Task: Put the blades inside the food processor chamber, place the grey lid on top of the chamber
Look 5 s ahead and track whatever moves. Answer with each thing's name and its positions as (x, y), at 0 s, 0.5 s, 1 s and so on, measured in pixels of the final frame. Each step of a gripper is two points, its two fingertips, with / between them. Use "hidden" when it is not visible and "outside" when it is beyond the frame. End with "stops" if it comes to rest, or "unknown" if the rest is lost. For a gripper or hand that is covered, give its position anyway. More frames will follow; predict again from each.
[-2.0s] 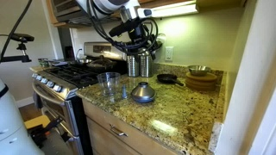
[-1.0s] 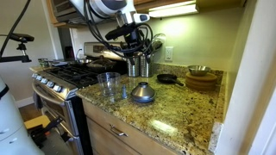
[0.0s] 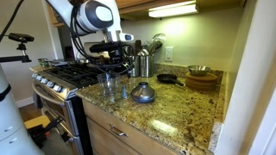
grey food processor blade: (124, 92) (124, 92) (124, 92) (124, 92) (125, 92) (126, 91) (127, 86) (122, 76) (116, 64) (111, 66) (107, 70)
gripper: (129, 77)/(115, 77) (129, 79)/(115, 79) (130, 83)/(118, 83) (129, 87)/(121, 87) (129, 87)/(123, 87) (128, 86)/(125, 86) (128, 83)/(126, 83) (125, 69)/(123, 69) (116, 59)/(114, 59) (111, 61)/(109, 61) (108, 65)/(106, 65)

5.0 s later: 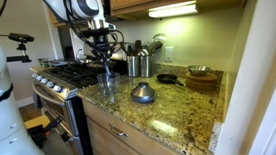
grey food processor blade: (107, 70) (107, 72) (106, 75) (106, 77) (107, 80) (110, 82) (110, 83) (110, 83) stops
gripper: (108, 65)/(106, 65) (107, 67)/(106, 67) (108, 69)/(106, 69) (107, 74)/(106, 74) (109, 75)/(107, 75) (112, 77)/(110, 77) (112, 77)/(110, 77) (114, 77)/(108, 77) (116, 78)/(104, 79) (118, 77)/(104, 78) (122, 68)/(108, 69)

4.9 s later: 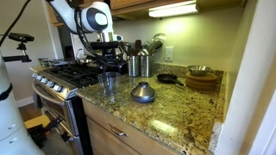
grey conical lid: (143, 93) (143, 93) (143, 93) (143, 93) (143, 93) (143, 93) (143, 93) (146, 93) (145, 93) (138, 87) (129, 75)
gripper: (119, 71)/(105, 72) (133, 66)/(119, 67) (138, 69)/(124, 70) (139, 71)/(125, 71) (143, 77)/(129, 76) (149, 81)/(136, 79) (152, 86)/(140, 84) (151, 87)/(142, 85) (150, 86)/(142, 84) (143, 81)/(134, 79) (135, 67)/(126, 67)

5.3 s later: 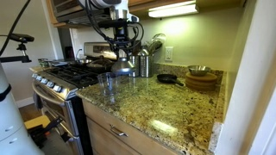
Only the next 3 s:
grey conical lid: (123, 67) (114, 65) (109, 66) (109, 68) (108, 71) stops
gripper: (129, 60)/(119, 59) (119, 57)/(109, 57) (112, 59)/(103, 59) (112, 62)/(102, 63) (112, 64)/(103, 64) stops

